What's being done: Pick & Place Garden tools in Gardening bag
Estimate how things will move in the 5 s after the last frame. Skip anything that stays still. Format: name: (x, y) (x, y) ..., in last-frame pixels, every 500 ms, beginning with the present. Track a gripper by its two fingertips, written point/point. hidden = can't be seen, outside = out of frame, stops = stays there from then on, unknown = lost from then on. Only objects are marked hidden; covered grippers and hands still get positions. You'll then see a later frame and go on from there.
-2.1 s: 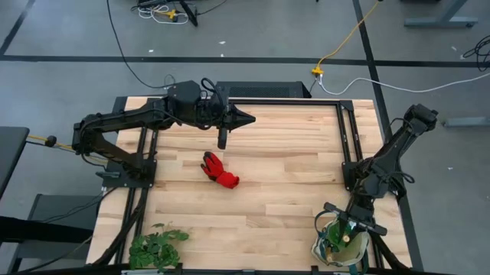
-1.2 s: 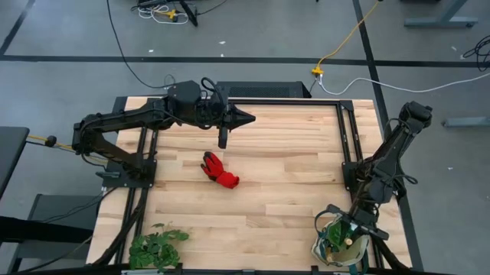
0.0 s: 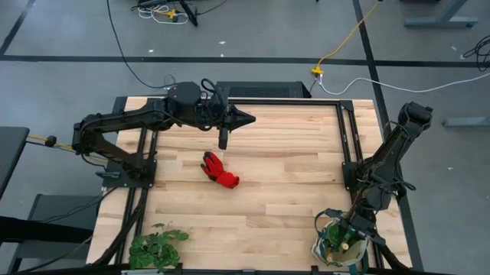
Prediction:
robot's left gripper: (255, 119)/(255, 119) (255, 119)/(255, 119) (255, 118)/(255, 118) (255, 118)/(255, 118) (255, 118)/(255, 118) (255, 120)/(255, 120) (255, 120)/(255, 120) (255, 121)/(255, 122) (249, 120)/(249, 120) (223, 117)/(223, 117) (219, 118)/(219, 118)
robot's right gripper: (343, 253)/(338, 251) (344, 254)/(337, 250) (345, 255)/(336, 249) (345, 255)/(336, 249) (330, 244)/(329, 243) (327, 236)/(327, 236) (310, 207)/(310, 207) (295, 181)/(295, 181) (291, 171)/(291, 171) (291, 163)/(291, 163) (293, 139)/(293, 139)

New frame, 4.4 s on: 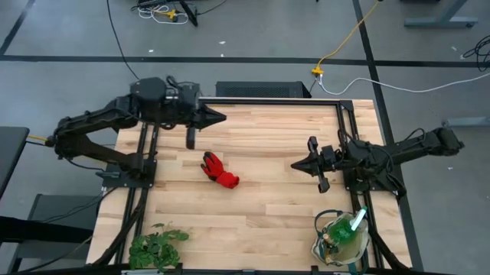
robot's left gripper: (227, 117)/(227, 117) (220, 118)/(220, 118) (221, 126)/(221, 127) (218, 145)/(218, 145) (211, 152)/(211, 153) (207, 155)/(207, 155) (211, 154)/(211, 154) (205, 158)/(205, 158) (200, 167)/(200, 168) (197, 167)/(197, 170) (200, 160)/(199, 170)
robot's right gripper: (291, 166)/(291, 166) (292, 143)/(292, 143) (291, 140)/(291, 140) stops

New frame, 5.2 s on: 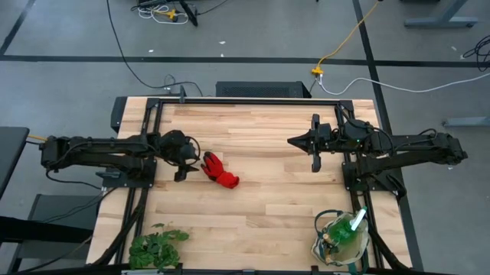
red and black glove: (219, 171) (219, 171) (219, 171) (219, 171) (219, 171) (219, 171) (220, 170) (215, 167) (220, 157) (224, 145) (227, 133)
robot's left gripper: (200, 160)/(199, 170) (203, 161)/(202, 171) (206, 162)/(205, 172) (206, 166)/(205, 171) (205, 168)/(205, 170) (205, 169)/(205, 170) (209, 167)/(209, 167) (213, 161)/(213, 161) (219, 147)/(219, 148) (221, 129)/(221, 130) (225, 119)/(225, 119)

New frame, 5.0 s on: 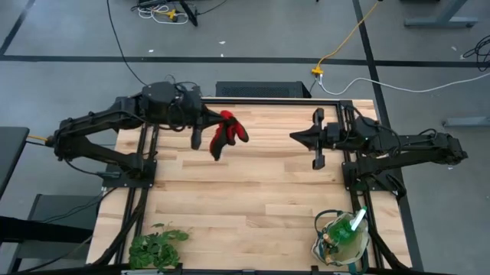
red and black glove: (227, 133) (247, 129) (255, 126) (257, 124) stops
robot's left gripper: (225, 119)/(225, 119) (245, 114)/(245, 114) (254, 110)/(254, 110) (254, 109)/(254, 110) stops
robot's right gripper: (290, 135)/(290, 135) (294, 126)/(294, 126) (299, 118)/(299, 118) (304, 108)/(304, 108) (301, 112)/(303, 104) (294, 123)/(299, 106) (282, 129)/(286, 111) (274, 130)/(278, 112) (269, 129)/(274, 112) (267, 126)/(272, 110) (268, 123)/(274, 107)

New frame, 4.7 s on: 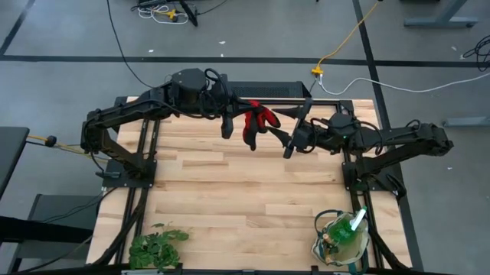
red and black glove: (259, 122) (259, 122) (259, 123) (259, 123) (258, 123) (258, 124) (258, 127) (262, 132) (263, 135) (260, 143) (260, 155)
robot's right gripper: (267, 126)/(272, 110) (268, 123)/(274, 107) (269, 120)/(273, 111) (270, 118)/(272, 112) (270, 117)/(271, 114) (271, 116)/(271, 116) (271, 116)/(271, 116) (271, 116)/(271, 116) (271, 116)/(271, 116) (270, 124)/(270, 124) (267, 137)/(267, 137)

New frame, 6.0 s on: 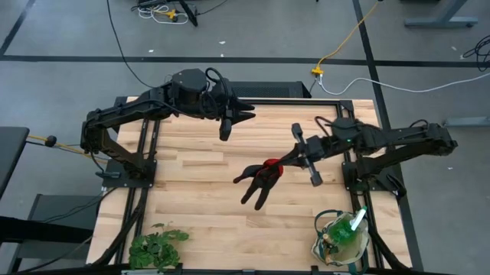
red and black glove: (262, 180) (293, 196) (312, 202) (331, 208) (341, 212) (338, 220) (340, 233) (348, 241) (353, 248) (356, 252) (358, 256)
robot's right gripper: (277, 163)/(277, 163) (305, 174)/(305, 174) (343, 193)/(343, 193) (361, 191)/(361, 191) (357, 196)/(357, 196) (353, 206)/(353, 206) (355, 220)/(355, 219) (361, 231)/(361, 231) (371, 241)/(371, 241) (376, 250)/(376, 250) (371, 255)/(371, 255)

